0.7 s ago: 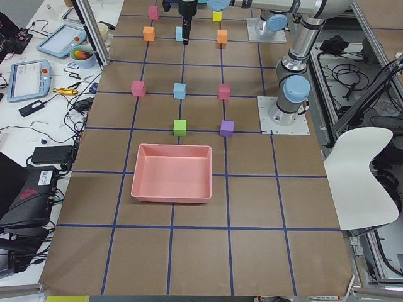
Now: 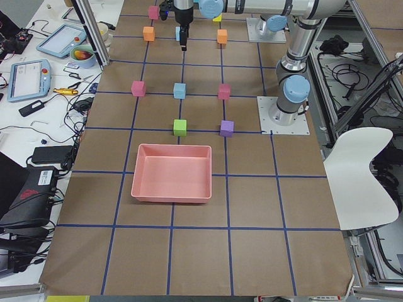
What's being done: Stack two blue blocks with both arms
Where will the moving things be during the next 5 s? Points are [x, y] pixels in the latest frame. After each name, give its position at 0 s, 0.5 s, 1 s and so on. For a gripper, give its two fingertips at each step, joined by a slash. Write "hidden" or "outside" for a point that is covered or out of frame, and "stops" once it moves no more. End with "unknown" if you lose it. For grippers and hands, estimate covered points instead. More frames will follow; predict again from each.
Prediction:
light blue block: [179, 91] [179, 91] [179, 91] [179, 91] [179, 91] [179, 90] [179, 90] [177, 89] [173, 86] [170, 84] [166, 75]
light blue block: [181, 33] hidden hidden hidden [181, 33] hidden hidden hidden hidden [169, 60] [169, 60]
left gripper: [184, 51]/[184, 45] [181, 70]/[182, 63] [179, 88]/[179, 81] [179, 91]/[179, 84] [178, 93]/[179, 86] [178, 93]/[179, 87] [177, 92]/[179, 86] [176, 91]/[177, 85] [172, 88]/[173, 82] [169, 85]/[170, 80] [166, 76]/[166, 71]
right gripper: outside outside [180, 13]/[179, 8] [180, 23]/[179, 17] [180, 32]/[179, 27] [176, 36]/[176, 31] [171, 37]/[170, 33] [168, 41]/[168, 37] [168, 49]/[168, 44] [169, 57]/[169, 52] [170, 52]/[170, 46]

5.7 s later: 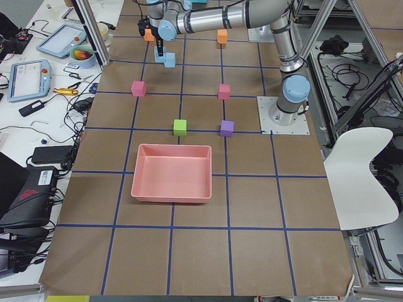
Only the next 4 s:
light blue block: [161, 55] [164, 51] [167, 49] stops
left gripper: [161, 56]/[161, 51] [164, 53]/[164, 48] [167, 51]/[167, 46] [168, 52]/[168, 47] [168, 53]/[168, 47] [168, 54]/[168, 48] [170, 52]/[170, 46] [173, 49]/[172, 43] [176, 46]/[174, 40]
right gripper: [173, 30]/[173, 25] [173, 23]/[173, 18] [174, 18]/[174, 13] [174, 16]/[174, 11] [174, 16]/[174, 11] [174, 16]/[174, 11] outside outside outside

